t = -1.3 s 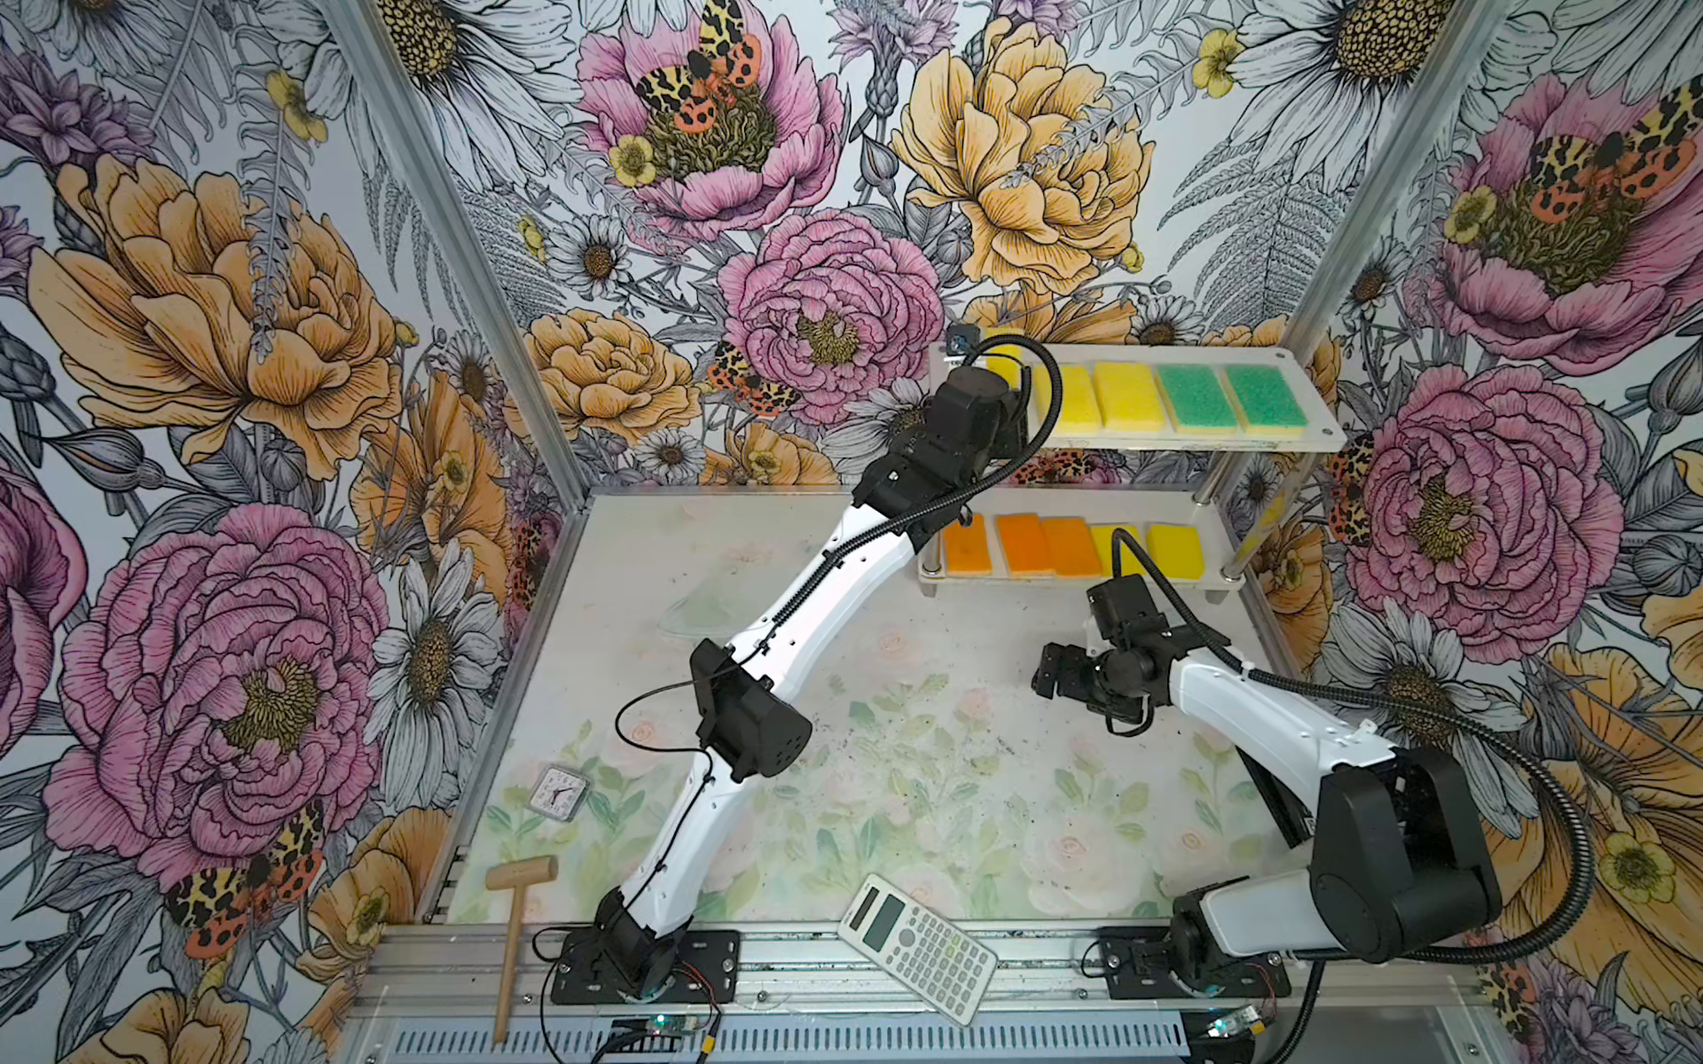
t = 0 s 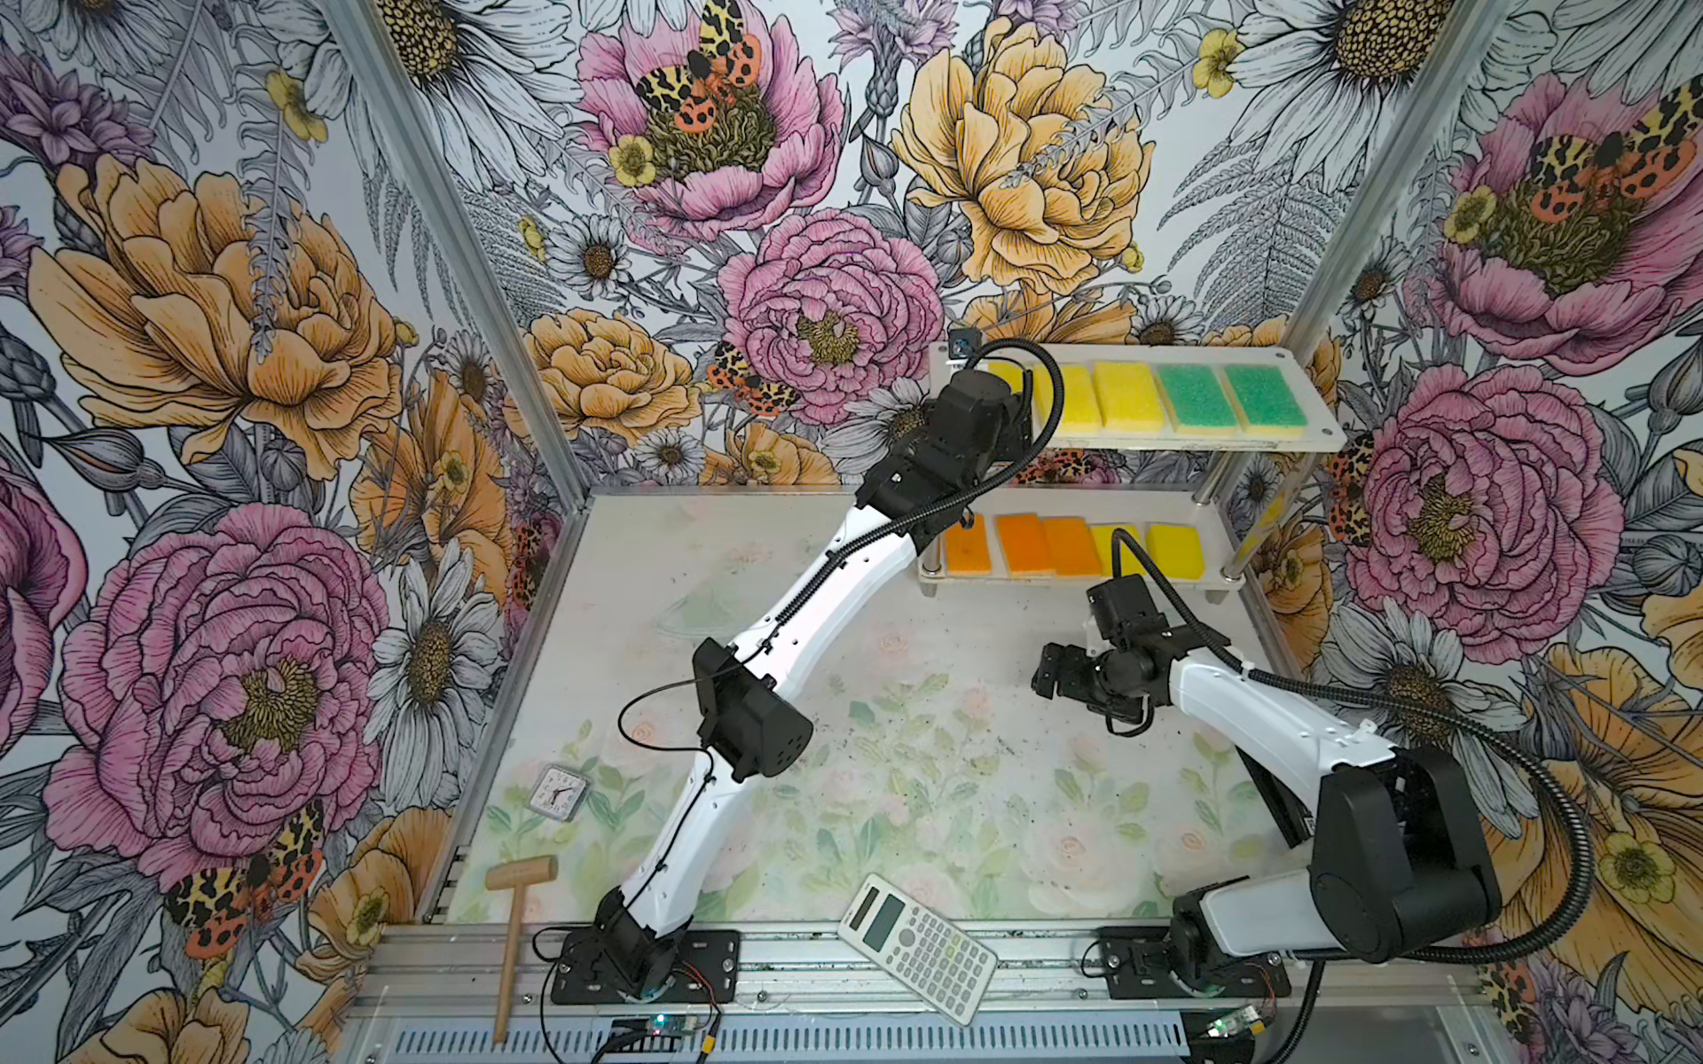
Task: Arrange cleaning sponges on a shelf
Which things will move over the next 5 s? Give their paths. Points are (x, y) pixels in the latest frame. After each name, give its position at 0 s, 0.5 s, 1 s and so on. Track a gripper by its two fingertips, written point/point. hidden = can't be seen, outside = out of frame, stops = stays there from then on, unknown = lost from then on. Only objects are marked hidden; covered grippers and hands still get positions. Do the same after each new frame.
robot's left gripper: (961, 401)/(1022, 397) (970, 403)/(1031, 399) (974, 403)/(1036, 400) (978, 404)/(1041, 399) (968, 406)/(1043, 402) (901, 401)/(984, 399) (720, 521)/(796, 510) (603, 596)/(673, 575) (602, 621)/(671, 603) (608, 615)/(676, 601) (624, 630)/(689, 618)
robot's right gripper: (1035, 684)/(1095, 703) (1035, 684)/(1095, 703) (1035, 683)/(1096, 702) (1036, 684)/(1096, 703) (1036, 685)/(1097, 702) (1032, 653)/(1093, 659) (1051, 623)/(1116, 614) (1069, 598)/(1135, 583) (1095, 626)/(1158, 622) stops

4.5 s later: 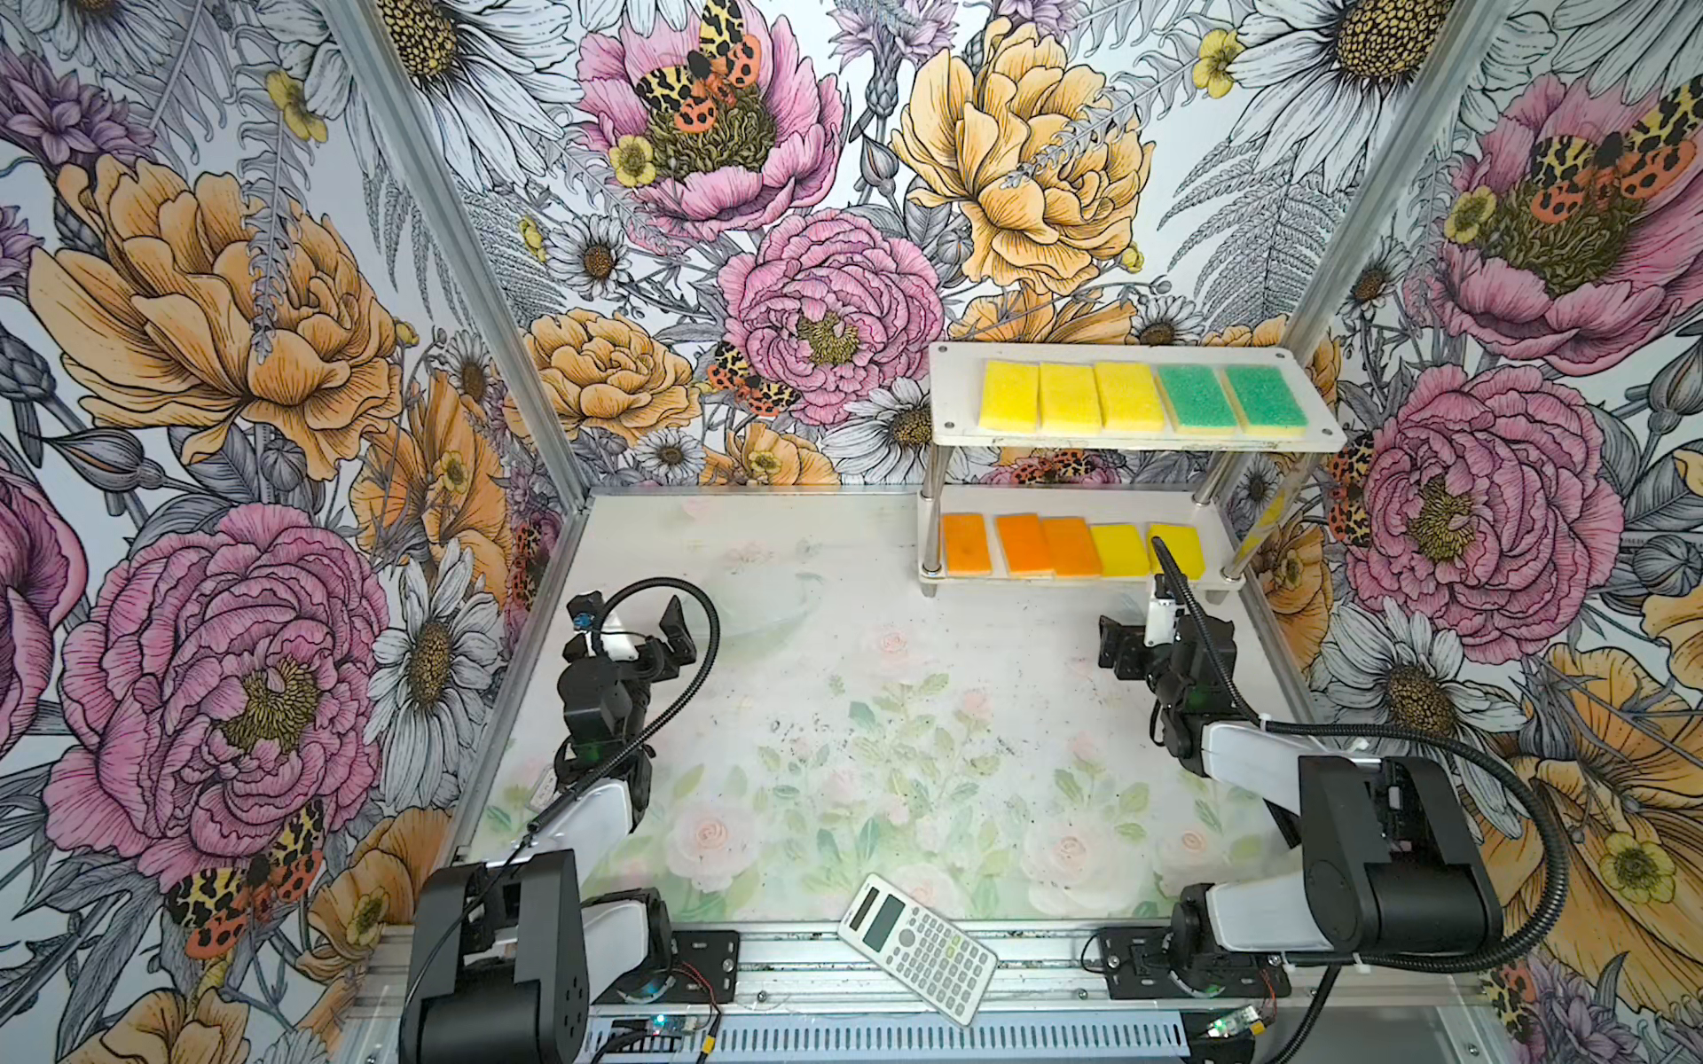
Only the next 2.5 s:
robot's left gripper: (608, 615)/(676, 600) (624, 630)/(689, 618) (638, 614)/(704, 607) stops

